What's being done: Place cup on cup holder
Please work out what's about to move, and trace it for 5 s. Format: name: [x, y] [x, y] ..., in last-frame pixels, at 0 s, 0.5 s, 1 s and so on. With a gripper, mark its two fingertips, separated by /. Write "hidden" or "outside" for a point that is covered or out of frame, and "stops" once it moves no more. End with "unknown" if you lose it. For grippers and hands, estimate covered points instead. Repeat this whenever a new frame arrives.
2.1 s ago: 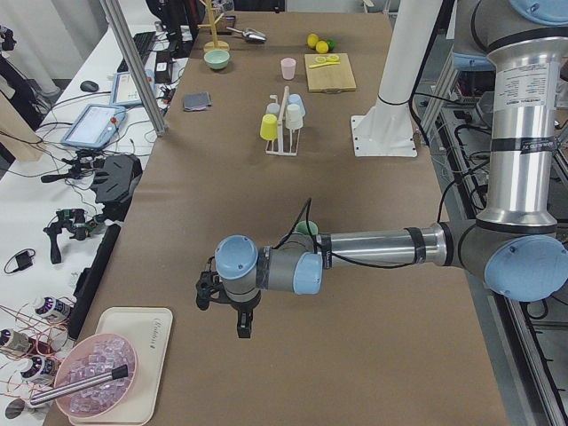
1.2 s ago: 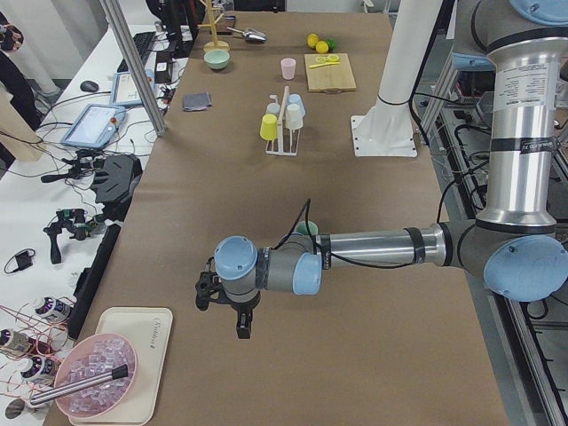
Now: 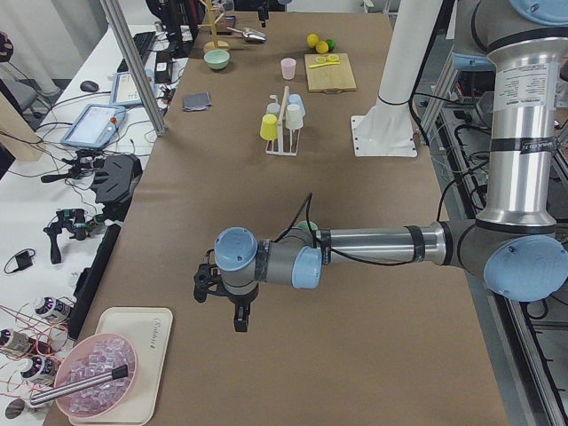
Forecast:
robot's left gripper: [244, 324]/[247, 292] [240, 318]/[244, 286] [228, 304]/[235, 273] [213, 274]/[220, 245] [215, 256]/[221, 230] [209, 242]/[215, 219] [198, 226]/[204, 205] [197, 225]/[204, 207] [206, 225]/[216, 211] [223, 219]/[234, 206] [240, 210]/[252, 198]
robot's right gripper: [262, 29]/[265, 21] [260, 36]/[263, 28] [264, 49]/[266, 41] [263, 57]/[264, 48] [262, 64]/[263, 54] [269, 72]/[270, 63] [276, 76]/[276, 67] [280, 76]/[279, 67] [283, 78]/[282, 70] stops

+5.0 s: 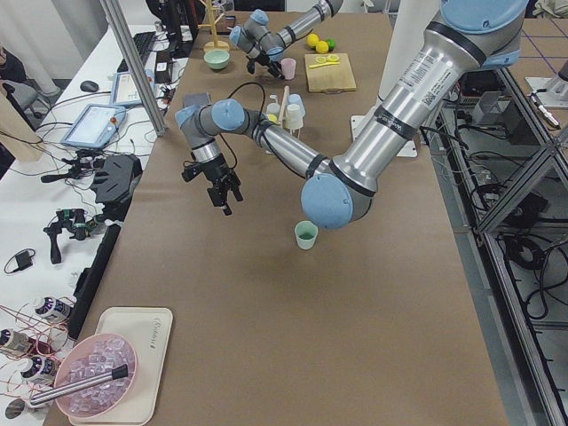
pink cup: [288, 68] [289, 68] [289, 68] [285, 65] [280, 60] [275, 53] [268, 42] [261, 30] [259, 25] [258, 21] [258, 18]
robot's left gripper: [240, 210]/[251, 198] [255, 211]/[267, 199] [266, 220]/[279, 208] [274, 223]/[289, 213] [279, 224]/[295, 214] [284, 228]/[301, 218] [288, 238]/[305, 228] [291, 240]/[307, 230] [294, 242]/[311, 232] [297, 243]/[313, 232] [300, 245]/[315, 235]
robot's right gripper: [285, 78]/[284, 70] [286, 77]/[285, 69] [287, 77]/[287, 70] [288, 76]/[287, 70] [283, 73]/[283, 67] [272, 61]/[272, 57] [263, 46]/[263, 43] [255, 29]/[255, 27] [253, 19]/[252, 19] stops

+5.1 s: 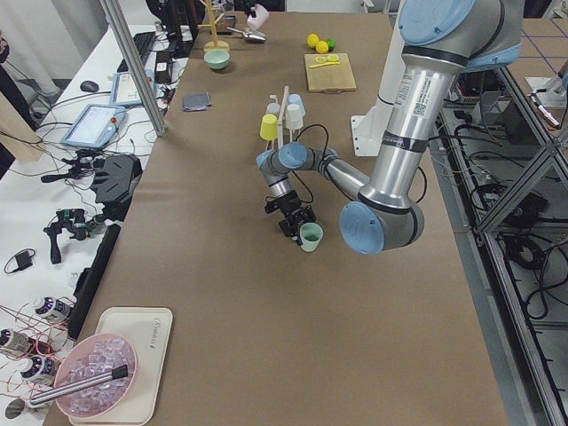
green cup: [311, 237] [301, 234] [291, 231] [281, 228] [254, 216] [229, 201] [211, 183] [193, 165] [185, 145] [193, 126] [213, 111]
pink cup: [257, 17] [256, 20] [256, 23] [255, 26] [257, 23] [258, 22] [259, 25] [259, 28] [257, 32] [258, 39] [264, 49]
robot's left gripper: [301, 245]/[315, 236] [302, 243]/[314, 234] [291, 241]/[302, 232] [275, 239]/[285, 228] [243, 224]/[253, 213] [218, 213]/[226, 202] [202, 198]/[208, 185] [185, 176]/[189, 161] [178, 151]/[182, 134] [187, 127]/[191, 110] [203, 110]/[208, 92]
robot's right gripper: [254, 19]/[251, 23] [253, 26]/[249, 33] [252, 25]/[248, 33] [253, 23]/[247, 34] [256, 18]/[250, 31] [258, 15]/[252, 29] [263, 18]/[257, 33] [261, 18]/[254, 32] [257, 22]/[248, 35] [258, 28]/[249, 40] [266, 39]/[256, 52]

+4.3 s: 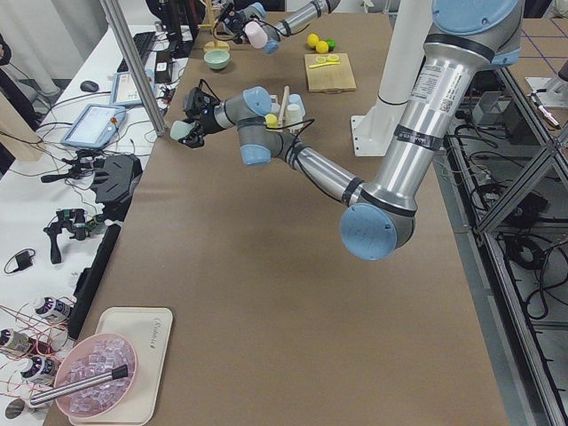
green cup: [185, 132] [205, 117] [224, 102] [242, 93] [258, 91] [271, 93] [282, 96] [283, 100] [284, 104] [287, 106] [290, 108]
pink cup: [256, 35] [262, 45] [268, 55] [270, 61] [269, 64] [269, 65] [269, 66] [270, 69] stops
robot's left gripper: [182, 137]/[186, 119] [195, 115]/[200, 97] [217, 107]/[222, 89] [237, 101]/[242, 83] [258, 101]/[262, 83] [273, 103]/[276, 86] [279, 106]/[282, 89] [278, 111]/[281, 95] [279, 113]/[281, 97] [282, 113]/[284, 98] [286, 115]/[289, 100]
robot's right gripper: [257, 25]/[247, 37] [262, 34]/[253, 47] [270, 45]/[261, 58] [271, 53]/[262, 66] [270, 54]/[260, 65] [270, 56]/[259, 66] [271, 57]/[260, 66] [274, 60]/[262, 69] stops

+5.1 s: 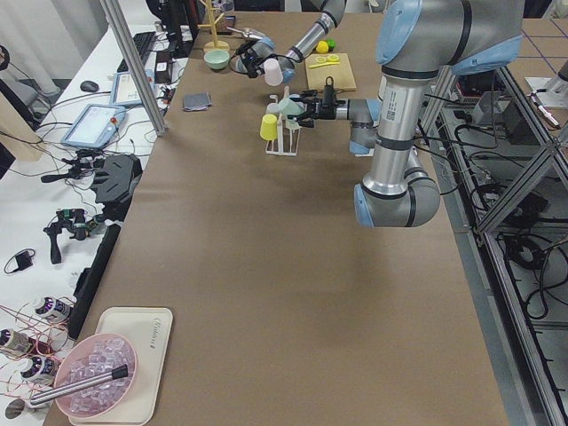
green cup: [291, 108] [292, 116] [294, 124] [295, 130] stops
robot's left gripper: [287, 117]/[289, 101] [288, 120]/[290, 105] [287, 120]/[289, 105] [287, 121]/[290, 100] [277, 110]/[280, 89] [255, 109]/[261, 88] [234, 121]/[241, 101] [221, 149]/[228, 129] [214, 179]/[221, 159] [211, 203]/[217, 182] [215, 228]/[219, 206]

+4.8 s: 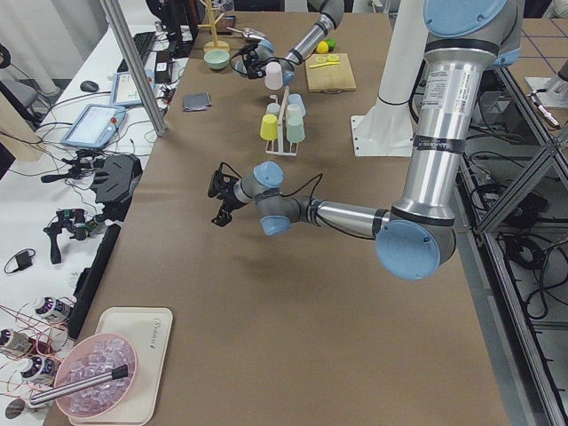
pink cup: [273, 75] [274, 80] [274, 84] [274, 89] [273, 95] [273, 101] stops
robot's left gripper: [214, 221]/[219, 200] [213, 244]/[218, 221] [209, 255]/[217, 231] [209, 272]/[220, 248] [212, 284]/[224, 260] [213, 295]/[226, 270] [222, 313]/[234, 287] [242, 330]/[251, 300] [258, 342]/[264, 311] [267, 350]/[272, 319] [269, 350]/[273, 318]
robot's right gripper: [278, 66]/[266, 73] [280, 69]/[267, 75] [279, 69]/[267, 76] [280, 67]/[263, 77] [278, 64]/[261, 74] [266, 51]/[249, 62] [264, 44]/[251, 60] [271, 33]/[261, 51] [293, 24]/[285, 42] [304, 17]/[298, 34] [302, 19]/[296, 31]

